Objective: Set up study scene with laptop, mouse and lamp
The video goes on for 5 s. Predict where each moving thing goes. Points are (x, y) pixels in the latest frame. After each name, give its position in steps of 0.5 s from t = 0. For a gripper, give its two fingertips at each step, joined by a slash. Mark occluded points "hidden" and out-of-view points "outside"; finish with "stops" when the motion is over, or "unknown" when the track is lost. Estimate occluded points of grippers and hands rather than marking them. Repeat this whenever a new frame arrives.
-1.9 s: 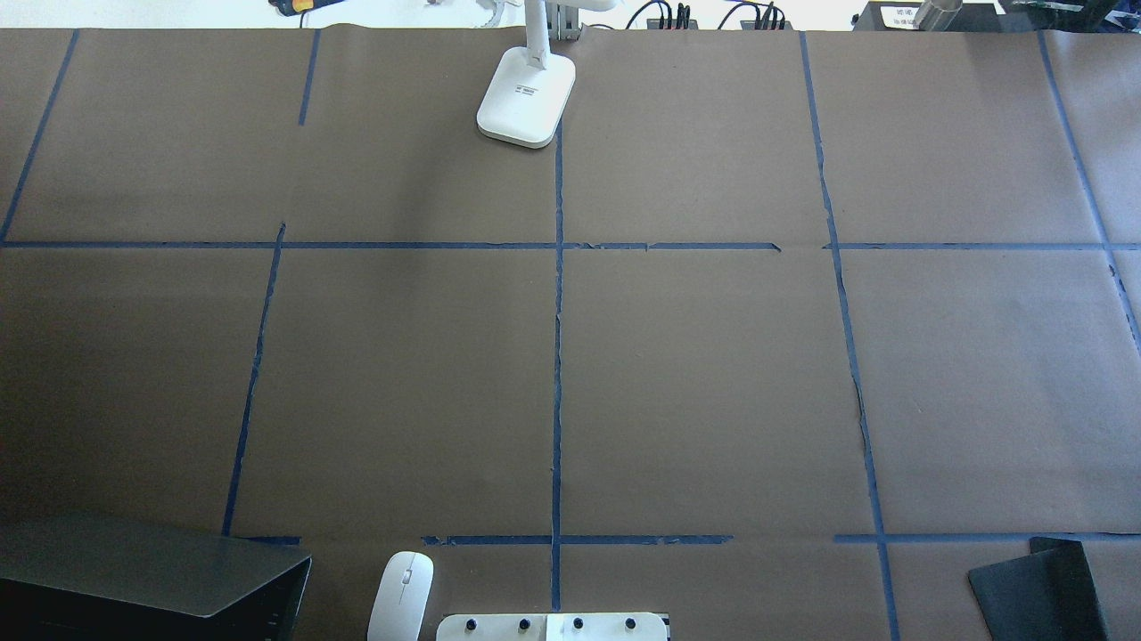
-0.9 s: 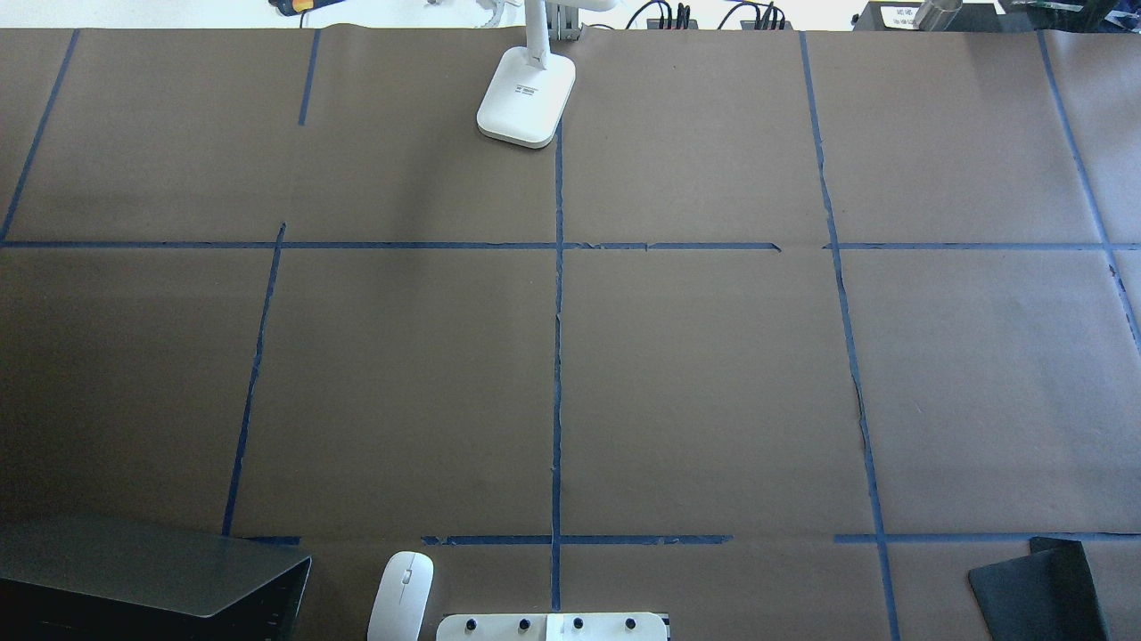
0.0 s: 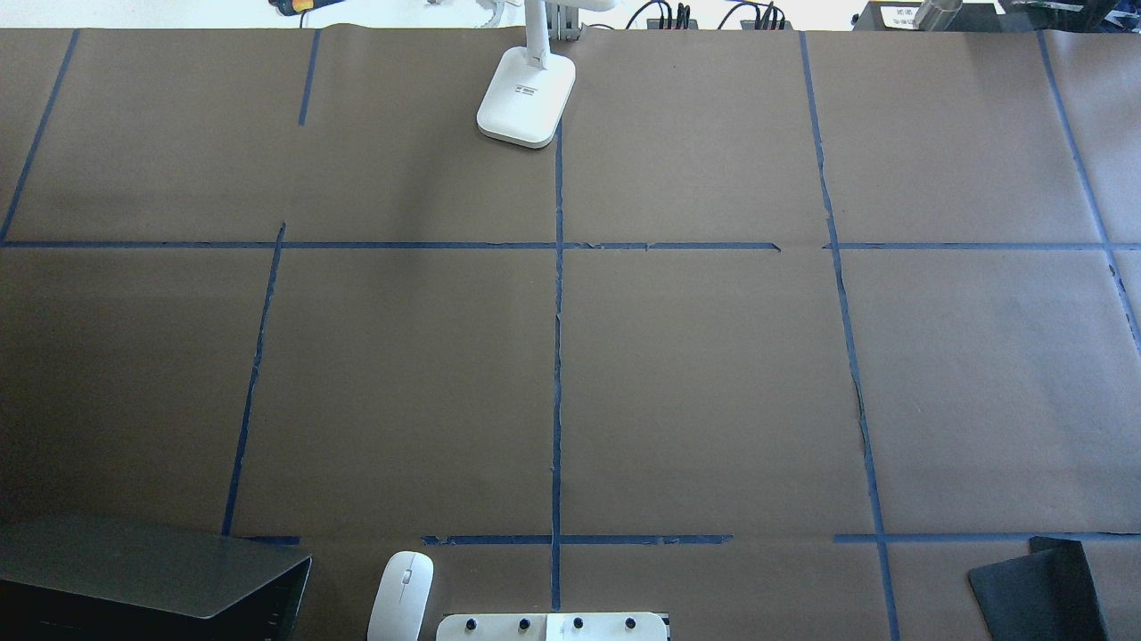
robot's left gripper: outside outside outside outside outside/(5, 437) outside/(47, 473) outside/(62, 514) outside/(65, 519) (19, 631)/(82, 545) (55, 604)/(84, 562) (57, 505)/(59, 500)

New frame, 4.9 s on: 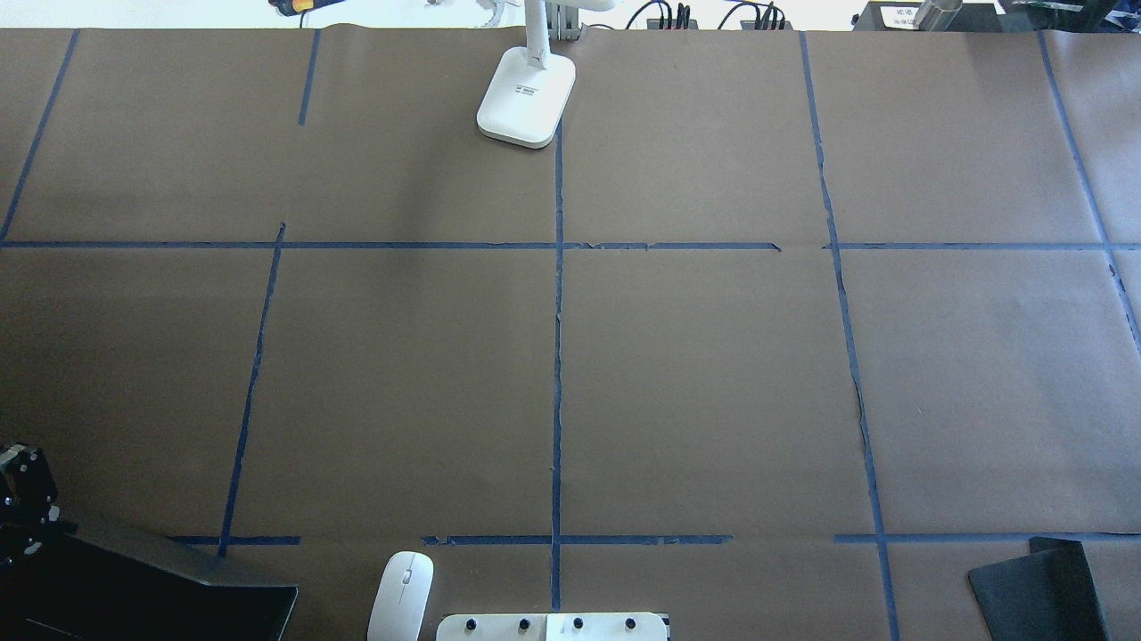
grey laptop: (132, 602) (129, 558) (185, 482) (280, 394) (385, 310) (465, 261) (535, 255) (553, 251) (551, 246) (544, 240) (529, 229)
robot's left gripper: (65, 541)/(70, 531) (30, 437)/(32, 433) (119, 362)/(121, 358) (232, 280)/(233, 276) (363, 195)/(365, 191) (475, 156)/(476, 152) (546, 152)/(547, 149) (553, 144)/(553, 140) (548, 142)/(548, 138) (535, 137)/(535, 133) (517, 146)/(519, 121)

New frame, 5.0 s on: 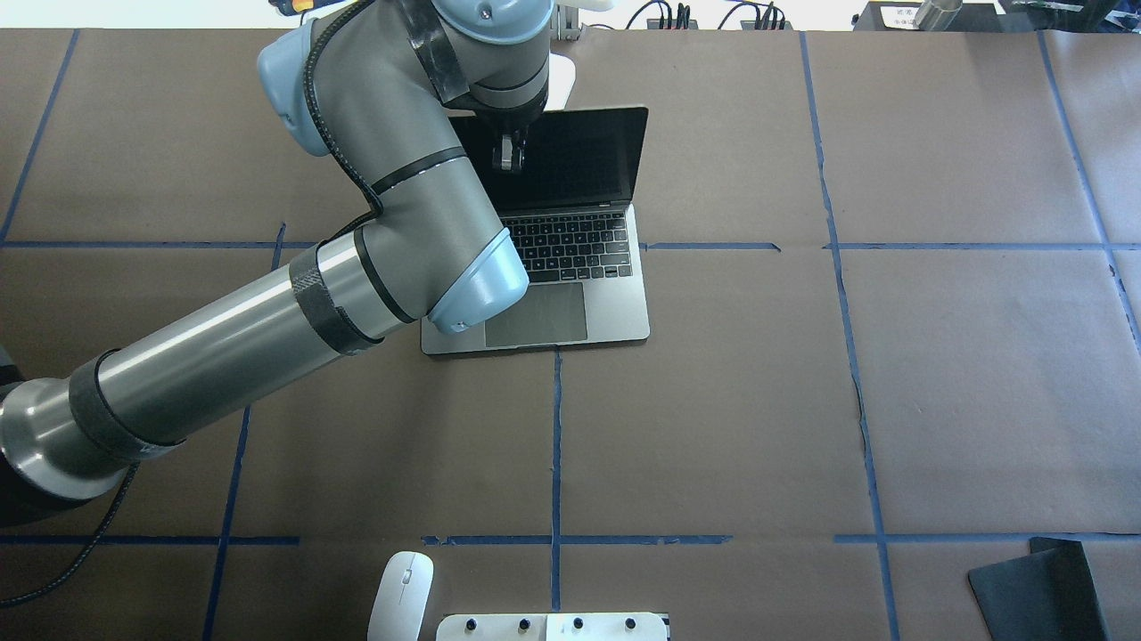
black mouse pad: (1041, 604) (1041, 604) (1041, 604) (1041, 604) (1041, 604) (1041, 604) (1041, 604) (1041, 604) (1036, 610) (1022, 609) (940, 550)
robot's left gripper: (517, 147)/(519, 120) (486, 187)/(505, 108) (418, 233)/(453, 155) (360, 313)/(414, 247) (333, 404)/(402, 359) (336, 476)/(412, 446) (341, 494)/(420, 464) stops
robot's right gripper: outside outside outside (1058, 344)/(1129, 349) (1032, 427)/(1101, 435) (1043, 497)/(1108, 504) (1057, 531)/(1117, 540) (1045, 549)/(1103, 560) (1050, 556)/(1081, 563) (1039, 550)/(1040, 550) (974, 488)/(975, 488)

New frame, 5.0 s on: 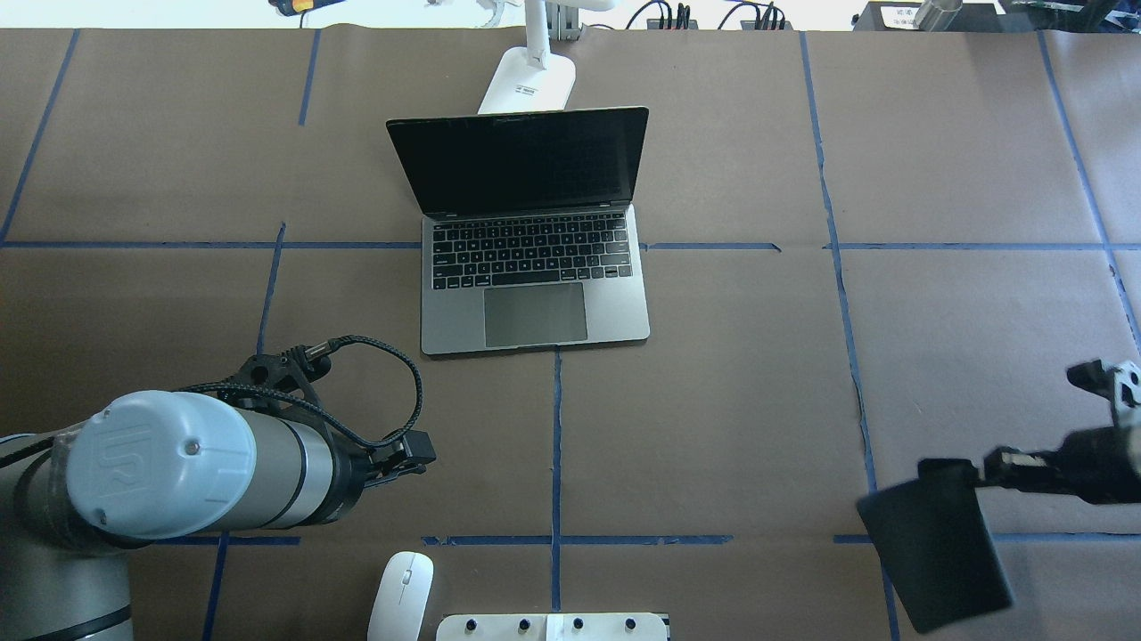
black mouse pad: (934, 547) (835, 436) (772, 329) (749, 298) (729, 273) (720, 266) stops
robot's left gripper: (342, 498)/(419, 463) (338, 499)/(415, 464) (335, 493)/(412, 458) (334, 488)/(410, 453) (319, 511)/(397, 479) (305, 535)/(386, 520) (313, 576)/(394, 576) (341, 578)/(415, 594) (354, 574)/(422, 599) (359, 580)/(426, 607) (370, 584)/(437, 611)
robot's right gripper: (968, 481)/(969, 481) (868, 372)/(869, 372) (808, 275)/(809, 275) (774, 222)/(774, 222) (760, 215)/(761, 215) (750, 211)/(751, 211) (740, 203)/(763, 216) (759, 171)/(808, 202) (791, 154)/(840, 190) stops

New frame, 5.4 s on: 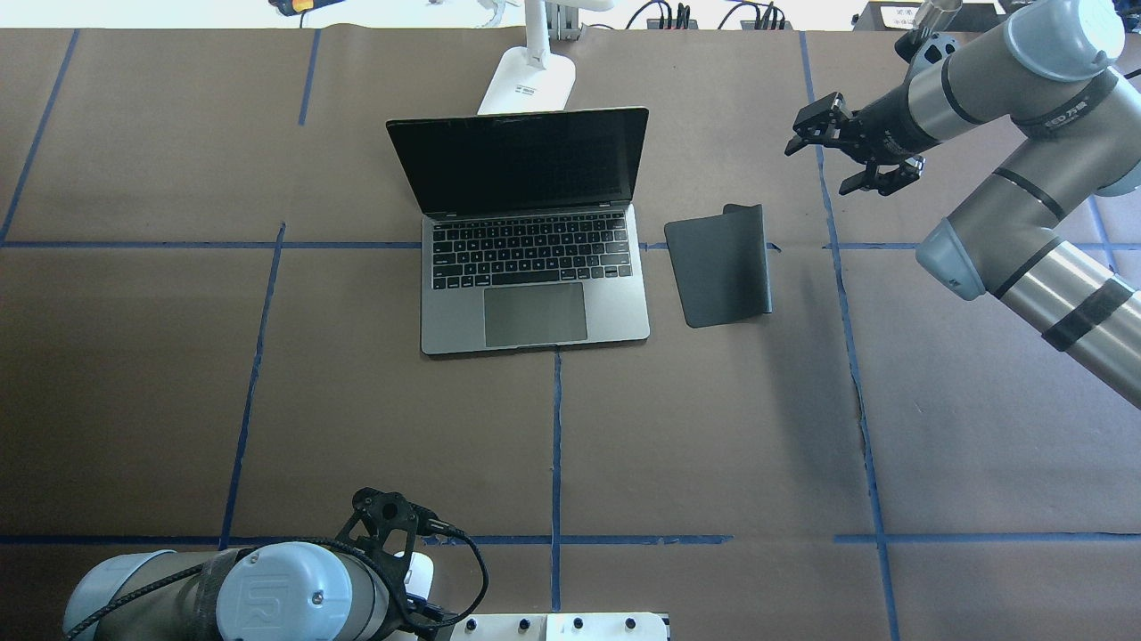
white computer mouse: (401, 598) (401, 598) (401, 598) (396, 594) (432, 545) (475, 492) (532, 447) (626, 380) (683, 313) (705, 279) (719, 264)
robot's left gripper: (371, 588)/(437, 615) (371, 589)/(435, 615) (374, 591)/(427, 613) (377, 588)/(420, 605) (395, 549)/(440, 565) (453, 486)/(499, 500) (526, 430)/(572, 441) (604, 380)/(651, 387) (665, 314)/(709, 316) (691, 278)/(733, 277) (702, 265)/(743, 264)
robot's right gripper: (788, 152)/(838, 188) (785, 149)/(835, 185) (784, 147)/(834, 183) (783, 146)/(833, 183) (787, 144)/(837, 181) (831, 132)/(880, 171) (877, 140)/(927, 177) (896, 151)/(945, 186) (904, 157)/(953, 191) stops

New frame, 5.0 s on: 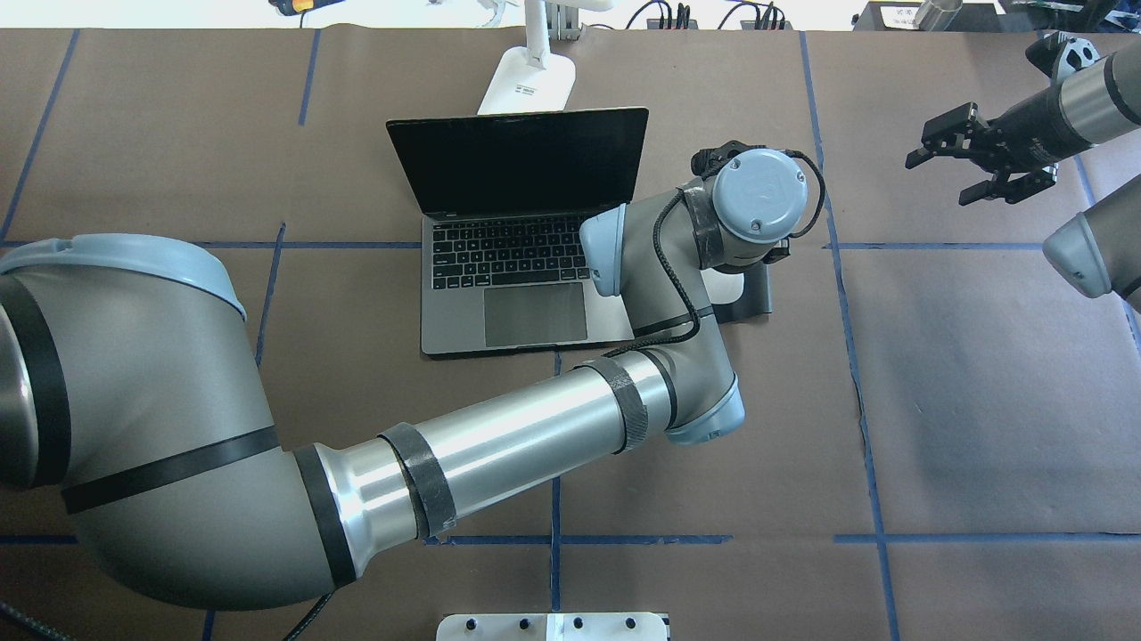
robot's left gripper: (702, 265)/(743, 263) (701, 266)/(742, 265) (705, 280)/(748, 279) (705, 281)/(770, 280) (731, 268)/(799, 267) (719, 257)/(790, 254) (638, 258)/(711, 253) (510, 247)/(579, 246) (357, 212)/(422, 213) (132, 159)/(197, 172) outside
robot's right gripper: (907, 165)/(957, 198) (902, 168)/(952, 201) (901, 170)/(950, 203) (900, 169)/(949, 202) (900, 168)/(950, 201) (929, 148)/(978, 184) (951, 135)/(999, 172) (1012, 138)/(1062, 167) (1103, 174)/outside outside outside

